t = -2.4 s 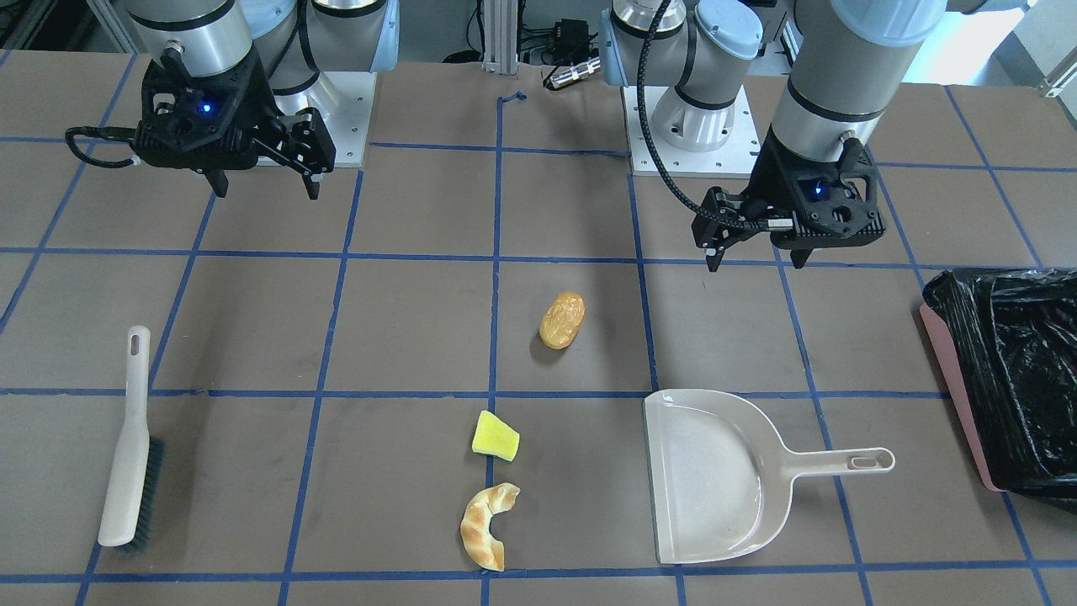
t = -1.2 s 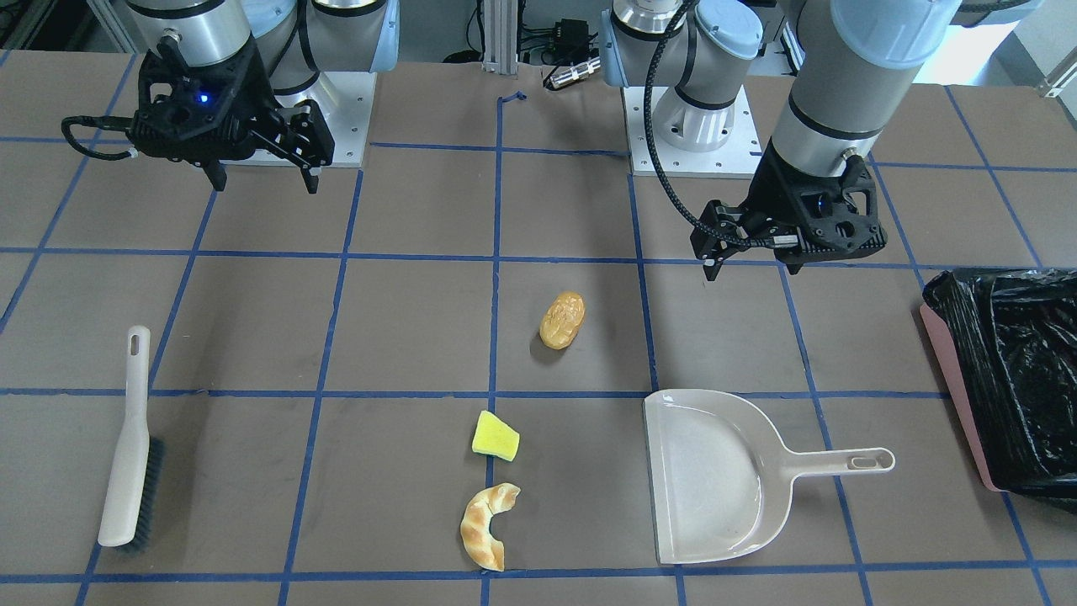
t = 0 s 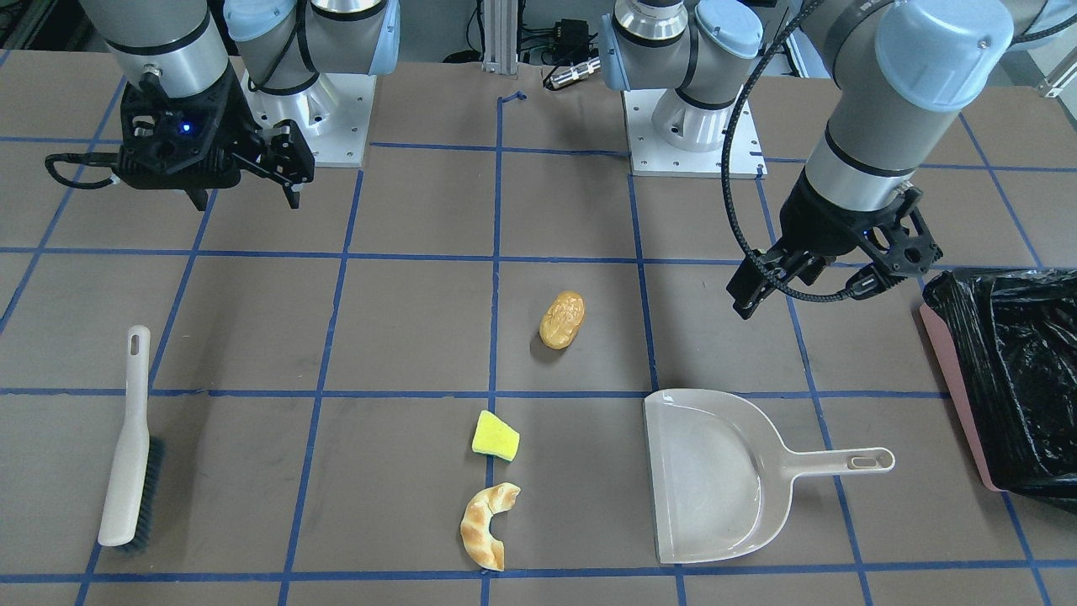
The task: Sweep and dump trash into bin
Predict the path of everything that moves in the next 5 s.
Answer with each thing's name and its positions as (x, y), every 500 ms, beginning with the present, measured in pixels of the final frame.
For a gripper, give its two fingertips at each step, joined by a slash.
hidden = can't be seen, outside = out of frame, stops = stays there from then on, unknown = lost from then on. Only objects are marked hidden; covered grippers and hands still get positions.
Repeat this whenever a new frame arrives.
white hand brush: (130, 448) (130, 448) (130, 448) (130, 448) (130, 448) (130, 448) (130, 448) (130, 448) (132, 449) (134, 449) (156, 453)
robot's left gripper: (799, 282)/(742, 314) (845, 317)/(809, 362) (840, 320)/(824, 377) (849, 336)/(856, 404) (847, 393)/(870, 466) (863, 427)/(884, 499) (865, 423)/(882, 493) (853, 433)/(870, 503) (838, 426)/(853, 489) (833, 440)/(840, 471) (840, 454)/(846, 478)
robot's right gripper: (294, 203)/(210, 204) (237, 275)/(156, 277) (207, 335)/(130, 340) (177, 366)/(103, 374) (176, 365)/(112, 372) (175, 367)/(110, 376) (174, 369)/(117, 375) (169, 368)/(134, 373) (167, 368)/(142, 370) (163, 369)/(143, 371) (149, 373)/(127, 374)

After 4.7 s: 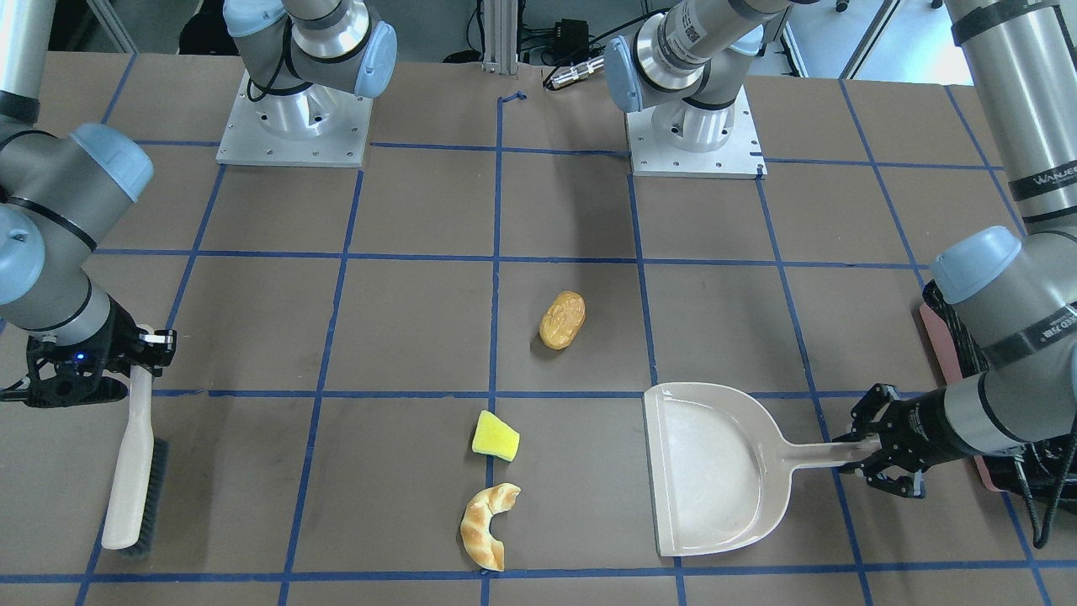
white hand brush: (135, 449) (171, 455) (209, 459) (267, 451) (315, 452) (362, 454) (408, 452) (444, 443) (466, 443) (487, 443) (507, 442)
beige dustpan: (737, 466) (728, 484) (718, 500) (678, 508) (650, 506) (623, 504) (601, 501) (600, 498) (595, 496) (590, 494) (586, 491)
yellow sponge piece: (495, 436) (495, 436) (495, 436) (495, 436) (494, 436) (494, 436) (493, 436) (494, 436) (527, 462) (559, 487) (591, 511)
curved croissant: (485, 525) (485, 525) (485, 525) (485, 525) (485, 525) (485, 525) (485, 525) (486, 525) (507, 523) (528, 521) (549, 519)
robot's left gripper: (835, 445)/(841, 469) (842, 461)/(848, 486) (828, 468)/(836, 494) (790, 475)/(796, 502) (743, 480)/(748, 507) (718, 477)/(723, 503) (705, 473)/(709, 499) (706, 471)/(710, 497) (703, 468)/(707, 494) (695, 466)/(698, 491) (688, 469)/(691, 494)
robot's right gripper: (158, 370)/(137, 372) (159, 374)/(137, 375) (223, 363)/(200, 366) (301, 356)/(280, 356) (345, 387)/(326, 385) (397, 376)/(378, 374) (432, 363)/(413, 361) (474, 358)/(457, 357) (512, 362)/(495, 360) (526, 360)/(508, 359) (528, 359)/(510, 357)

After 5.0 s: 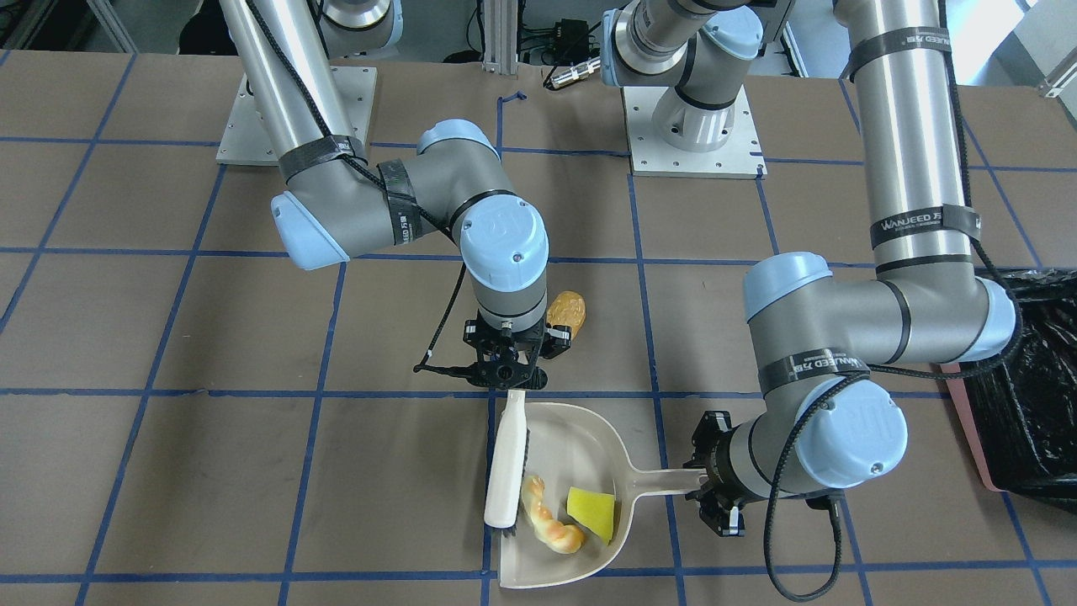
white hand brush: (508, 443) (473, 433) (438, 423) (404, 413) (405, 356) (438, 320) (456, 308) (468, 303) (487, 300) (528, 302) (546, 303)
beige dustpan: (586, 492) (604, 486) (622, 480) (640, 475) (670, 409) (692, 358) (692, 347) (686, 349) (671, 344) (637, 321) (629, 320)
yellow sponge piece: (591, 512) (611, 506) (630, 501) (650, 495) (677, 432) (698, 381) (700, 368) (695, 366) (681, 359) (645, 338) (636, 339)
curved croissant: (549, 518) (566, 519) (583, 520) (600, 520) (628, 453) (651, 399) (655, 386) (653, 387) (640, 380) (604, 355) (601, 354)
robot's left gripper: (689, 469)/(692, 494) (667, 469)/(670, 495) (690, 473)/(694, 499) (744, 450)/(750, 476) (781, 392)/(786, 416) (789, 341)/(792, 363) (802, 335)/(807, 355) (782, 329)/(788, 348) (760, 314)/(764, 332) (726, 299)/(729, 318) (718, 301)/(721, 320)
robot's right gripper: (529, 358)/(511, 357) (491, 365)/(472, 363) (437, 364)/(418, 363) (424, 332)/(404, 330) (422, 276)/(403, 274) (458, 247)/(440, 245) (487, 235)/(470, 232) (491, 235)/(474, 232) (513, 226)/(497, 222) (547, 235)/(531, 233) (565, 237)/(549, 234)

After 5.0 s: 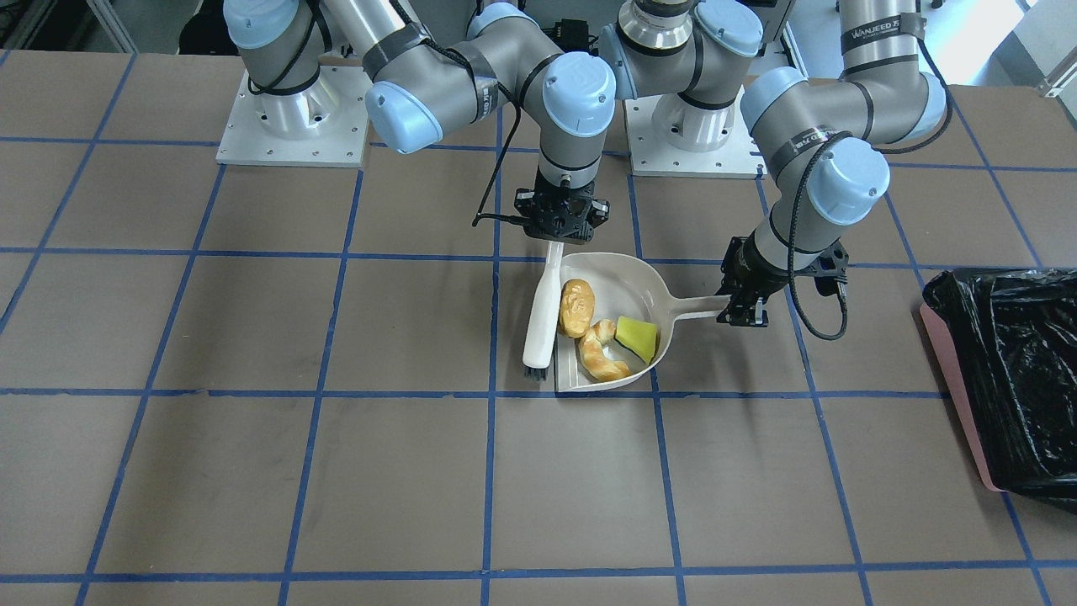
white hand brush: (545, 303) (557, 305) (563, 308) (478, 327) (393, 346) (307, 382) (222, 421) (136, 460) (122, 467) (126, 466) (129, 461)
beige dustpan: (629, 320) (619, 326) (611, 332) (632, 345) (653, 358) (741, 363) (840, 366) (940, 370) (997, 368) (1045, 364) (1075, 359)
brown potato: (576, 308) (592, 306) (609, 305) (629, 316) (650, 327) (736, 328) (833, 328) (930, 328) (984, 330) (1027, 332) (1061, 330)
yellow sponge piece: (636, 338) (629, 344) (624, 349) (645, 363) (667, 377) (756, 382) (858, 385) (960, 388) hidden hidden hidden
curved croissant: (601, 353) (597, 359) (595, 364) (615, 378) (635, 392) (724, 398) (825, 402) (926, 406) hidden hidden hidden
robot's left gripper: (718, 301)/(721, 320) (708, 313)/(711, 332) (695, 319)/(697, 338) (698, 325)/(701, 345) (746, 341)/(750, 362) (829, 350)/(836, 373) (946, 350)/(956, 374) (1049, 340)/(1061, 365) outside outside outside
robot's right gripper: (563, 236)/(548, 234) (598, 240)/(582, 237) (574, 232)/(558, 229) (518, 229)/(500, 226) (423, 255)/(404, 252) (303, 286)/(282, 284) (205, 347)/(182, 345) (158, 375)/(135, 374) (153, 386)/(131, 386) stops

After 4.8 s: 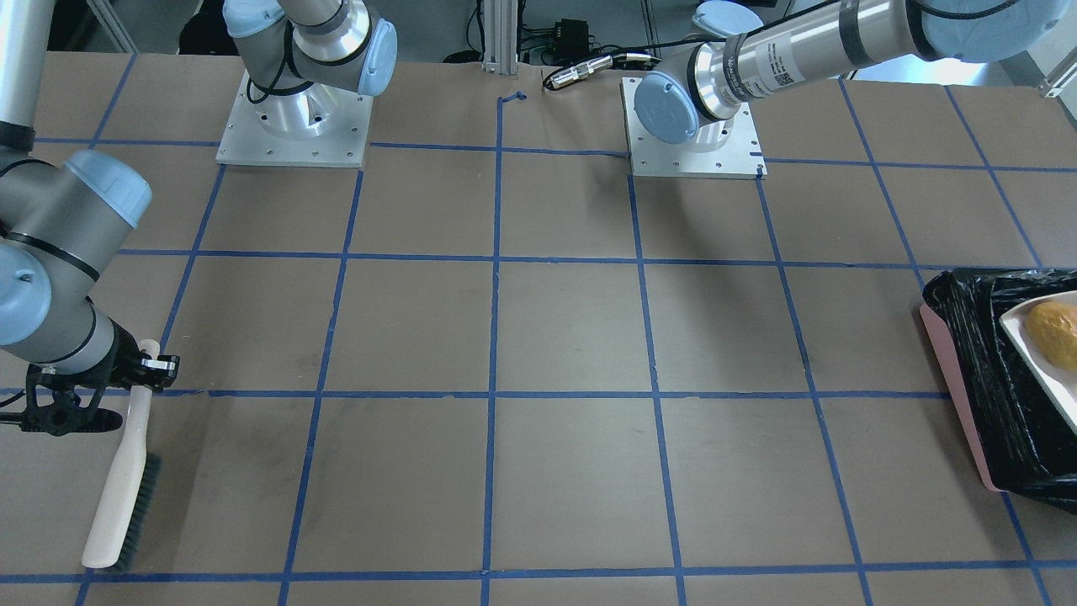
white hand brush: (128, 465) (133, 454) (136, 447) stops
brown potato: (1057, 333) (1069, 322) (1065, 319) (1029, 330) (1002, 334) (991, 330) hidden hidden hidden hidden hidden
robot's right gripper: (159, 385)/(138, 384) (163, 378)/(143, 377) (167, 370)/(146, 369) (164, 369)/(144, 369) (163, 369)/(143, 369) (164, 369)/(144, 369) (165, 369)/(144, 369) (165, 372)/(140, 371) (170, 373)/(130, 372) (153, 372)/(78, 367) (171, 345)/(84, 342)

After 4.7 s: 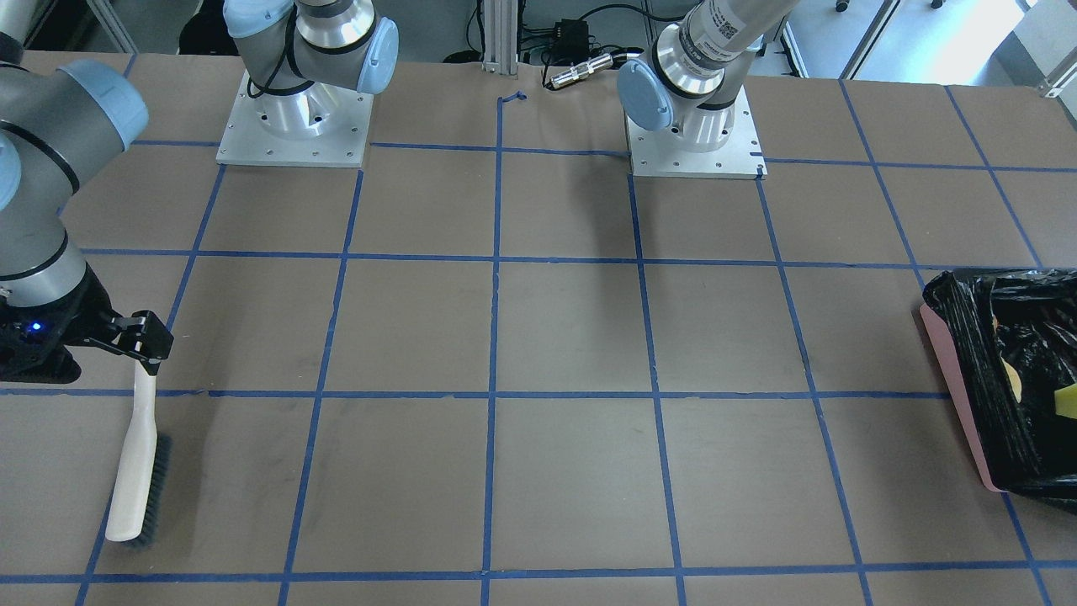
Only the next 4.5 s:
beige dustpan: hidden hidden (1072, 357) (999, 410) (925, 464) (852, 517) (804, 503) (756, 489) (743, 480) (738, 473)
yellow sponge piece: (1070, 402) (1065, 409) (1060, 416) (1058, 413) (1057, 410) (1055, 407) hidden hidden hidden (1067, 429)
robot's left gripper: outside outside outside outside outside (978, 482)/(993, 511) (899, 477)/(908, 504) (859, 464)/(865, 490) (844, 457)/(850, 482) (838, 450)/(844, 474)
robot's right gripper: (152, 368)/(70, 364) (183, 324)/(92, 322) (198, 264)/(103, 260) (271, 250)/(182, 252) (281, 251)/(193, 253) (283, 248)/(196, 250) stops

